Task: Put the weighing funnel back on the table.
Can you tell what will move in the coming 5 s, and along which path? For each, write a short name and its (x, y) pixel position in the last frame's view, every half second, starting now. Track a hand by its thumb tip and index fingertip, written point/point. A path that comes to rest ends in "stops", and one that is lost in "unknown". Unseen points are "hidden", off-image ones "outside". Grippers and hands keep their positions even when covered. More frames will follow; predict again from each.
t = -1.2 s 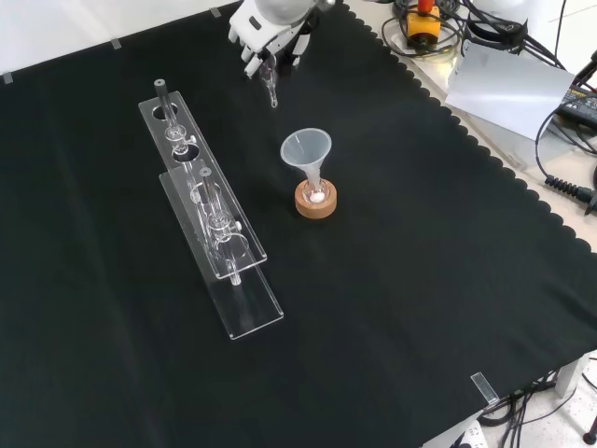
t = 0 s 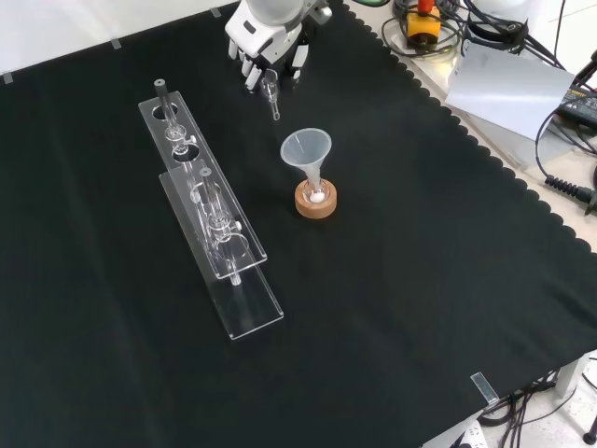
small glass weighing funnel: (271, 91) (263, 92) (254, 92) (248, 96) (246, 108) (246, 122) (245, 135) (245, 141) (245, 146) stops
white five-fingered robot hand: (285, 86)/(257, 90) (277, 87)/(248, 90) (268, 89)/(239, 91) (262, 94)/(233, 95) (260, 105)/(232, 106) (260, 119)/(231, 120) (259, 131)/(230, 133) (258, 137)/(231, 139) (259, 142)/(231, 144) (259, 146)/(231, 148) (258, 146)/(230, 148)

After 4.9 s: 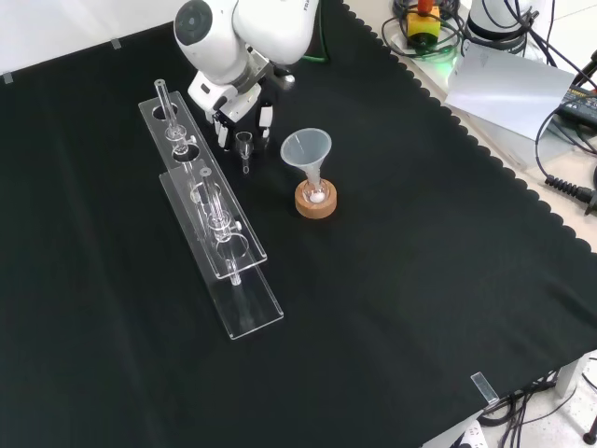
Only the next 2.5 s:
white five-fingered robot hand: (258, 147)/(230, 148) (258, 145)/(229, 149) (258, 144)/(228, 149) (257, 142)/(226, 149) (257, 134)/(221, 142) (256, 124)/(215, 134)

